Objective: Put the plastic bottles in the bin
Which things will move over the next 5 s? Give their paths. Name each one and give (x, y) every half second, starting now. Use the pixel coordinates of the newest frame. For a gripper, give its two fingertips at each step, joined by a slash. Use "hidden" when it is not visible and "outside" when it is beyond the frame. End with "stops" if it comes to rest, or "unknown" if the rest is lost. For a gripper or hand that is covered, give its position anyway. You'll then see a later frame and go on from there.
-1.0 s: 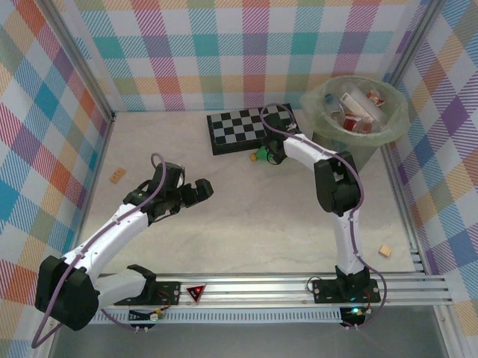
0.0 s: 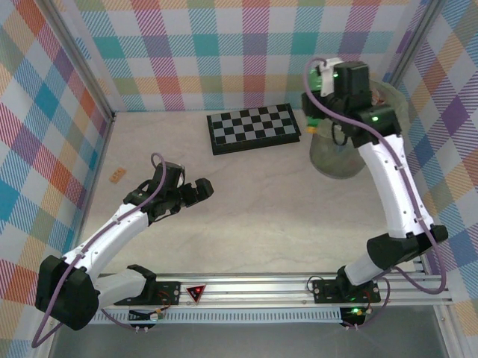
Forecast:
green plastic bottle: (317, 95) (378, 92) (388, 99) (384, 107) (380, 111) (380, 111) (383, 111) stops
robot's left gripper: (186, 200)/(208, 189) (186, 200)/(208, 189) (185, 198)/(208, 188) (186, 199)/(208, 189) (186, 199)/(208, 189) (186, 199)/(209, 189) (185, 194)/(208, 185) (168, 184)/(195, 178) (131, 186)/(161, 181) (133, 191)/(160, 186) (147, 180)/(173, 177)
robot's right gripper: (308, 98)/(325, 95) (377, 86)/(395, 85) (379, 95)/(396, 94) (370, 104)/(388, 105) (356, 111)/(380, 117) (361, 104)/(389, 110) (364, 94)/(392, 102) (319, 126)/(347, 124) (303, 177)/(328, 172) (305, 181)/(329, 179) (318, 174)/(343, 174)

